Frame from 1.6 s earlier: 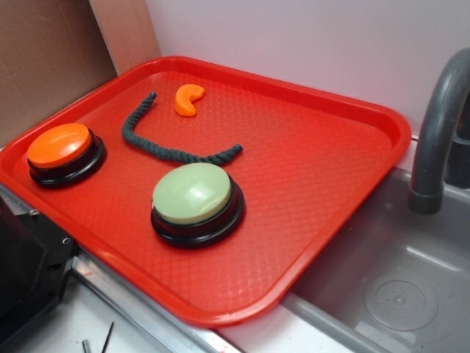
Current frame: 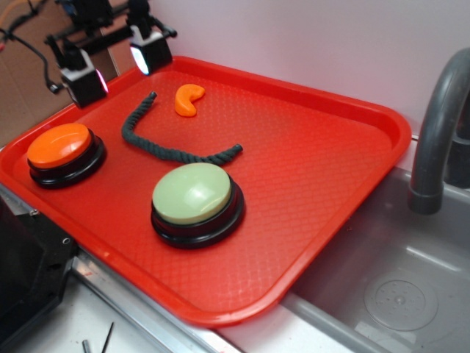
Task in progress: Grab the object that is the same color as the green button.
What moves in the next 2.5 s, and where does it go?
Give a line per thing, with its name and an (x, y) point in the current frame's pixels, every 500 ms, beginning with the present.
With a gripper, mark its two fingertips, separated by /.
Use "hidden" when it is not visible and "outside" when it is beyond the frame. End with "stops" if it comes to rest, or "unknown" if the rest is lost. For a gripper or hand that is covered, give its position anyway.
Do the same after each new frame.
dark green rope: (162, 147) (162, 147) (164, 148) (165, 153) (150, 129) (134, 104)
robot's right gripper: (106, 103)/(159, 76) (139, 155)/(188, 133) (154, 171)/(195, 151) (164, 168)/(182, 159) (139, 137)/(155, 131) (115, 65)/(131, 62)

